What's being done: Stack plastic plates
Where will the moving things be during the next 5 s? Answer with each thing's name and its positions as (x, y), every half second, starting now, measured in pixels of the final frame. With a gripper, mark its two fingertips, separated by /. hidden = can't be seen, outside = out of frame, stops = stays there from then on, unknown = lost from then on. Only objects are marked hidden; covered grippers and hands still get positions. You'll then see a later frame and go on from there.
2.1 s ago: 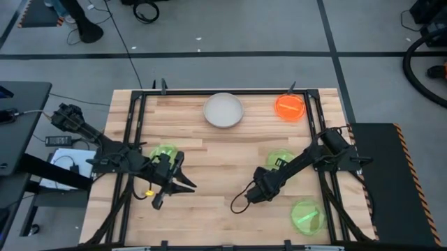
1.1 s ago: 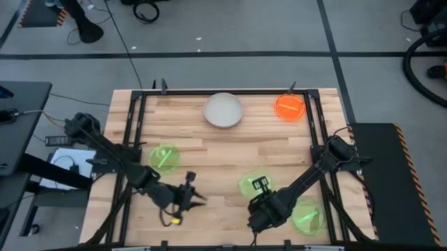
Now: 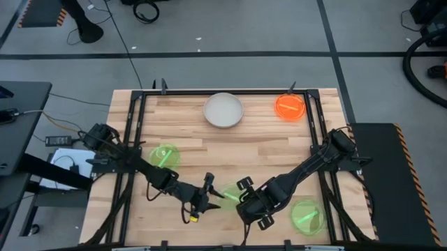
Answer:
translucent green plastic plate: (232, 196) (233, 198) (230, 199) (225, 191) (220, 182) (181, 159) (162, 152) stops
robot's left gripper: (224, 199)/(221, 208) (223, 203)/(219, 212) (223, 201)/(220, 209) (220, 208)/(220, 209) (215, 199)/(214, 199) (181, 171)/(181, 171) (166, 162)/(166, 162) (170, 166)/(170, 166) (169, 168)/(169, 169) (171, 164)/(172, 165) (171, 159)/(174, 166)
robot's right gripper: (246, 206)/(246, 206) (248, 210)/(248, 210) (243, 212)/(243, 211) (242, 211)/(241, 211) (243, 212)/(241, 203) (253, 217)/(251, 207) (252, 215)/(250, 205) (252, 215)/(250, 205) (252, 215)/(250, 205) (250, 215)/(249, 205) (246, 217)/(245, 207)

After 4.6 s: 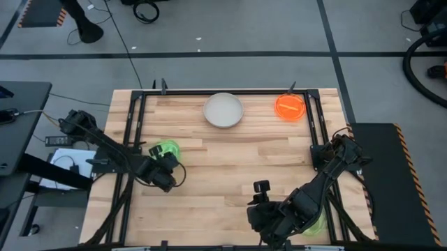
translucent green plastic plate: (308, 217) (308, 217) (308, 217) (308, 217) (308, 217) (308, 216) (307, 215) (306, 213) (275, 219) (244, 220) (240, 218)
robot's left gripper: (172, 163)/(173, 165) (171, 159)/(175, 167) (191, 177)/(192, 189) (212, 191)/(212, 205) (213, 192)/(212, 205) (213, 192)/(212, 205) (213, 192)/(212, 205) (213, 192)/(212, 205) (216, 210)/(213, 223) (231, 228)/(226, 240) (232, 225)/(228, 233)
robot's right gripper: (250, 215)/(249, 205) (247, 217)/(246, 207) (263, 228)/(263, 218) (297, 233)/(301, 226) (291, 243)/(295, 238) (296, 235)/(300, 230) (294, 232)/(298, 229) (298, 227)/(298, 227) (280, 237)/(280, 237) (261, 236)/(261, 236) (255, 232)/(255, 231)

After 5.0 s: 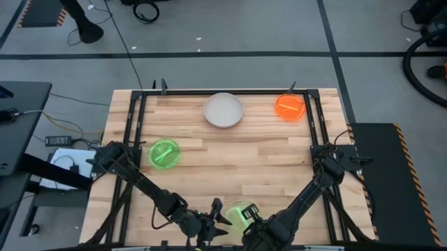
translucent green plastic plate: (240, 218) (236, 218) (234, 218) (232, 218) (205, 188) (177, 162) (160, 152) (165, 152) (164, 151) (164, 149) (163, 147)
robot's left gripper: (232, 225)/(228, 233) (230, 225)/(227, 232) (228, 226)/(227, 229) (227, 227)/(227, 227) (210, 200)/(209, 200) (168, 166)/(168, 167) (162, 159)/(162, 159) (168, 162)/(168, 162) (163, 156)/(165, 163) (159, 155)/(163, 165) (158, 151)/(163, 161)
robot's right gripper: (255, 232)/(255, 231) (248, 232)/(248, 232) (250, 233)/(250, 233) (249, 233)/(248, 229) (256, 237)/(254, 228) (259, 242)/(257, 233) (257, 242)/(255, 233) (256, 242)/(254, 233) (255, 243)/(254, 234) (253, 246)/(252, 237) (250, 244)/(248, 235)

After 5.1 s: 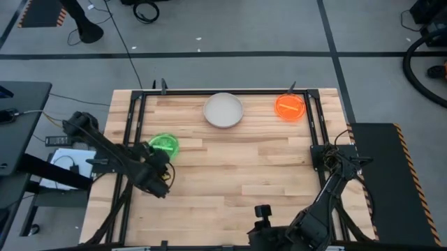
robot's left gripper: (157, 149)/(164, 159) (173, 158)/(179, 169) (202, 163)/(203, 167) (186, 136)/(186, 137) (174, 127)/(174, 129) (167, 125)/(167, 126) (166, 126)/(167, 127) (170, 131)/(170, 132) (170, 131)/(170, 132) (170, 134)/(170, 135) (171, 136)/(171, 138)
robot's right gripper: (250, 244)/(248, 235) outside/(232, 244) (213, 201)/(212, 199) (217, 150)/(216, 150) (241, 125)/(241, 125) (264, 124)/(264, 123) (277, 134)/(277, 134) (282, 143)/(282, 143) (284, 131)/(284, 130) (286, 130)/(286, 129) (281, 139)/(281, 138)

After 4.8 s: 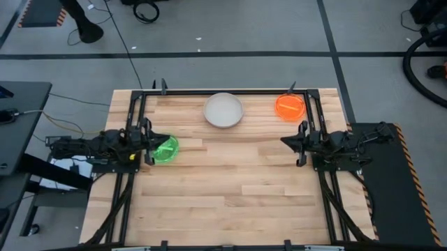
robot's right gripper: (281, 139)/(281, 138) (280, 140)/(280, 139) (280, 140)/(280, 139) (279, 153)/(279, 152) (278, 145)/(278, 145) stops

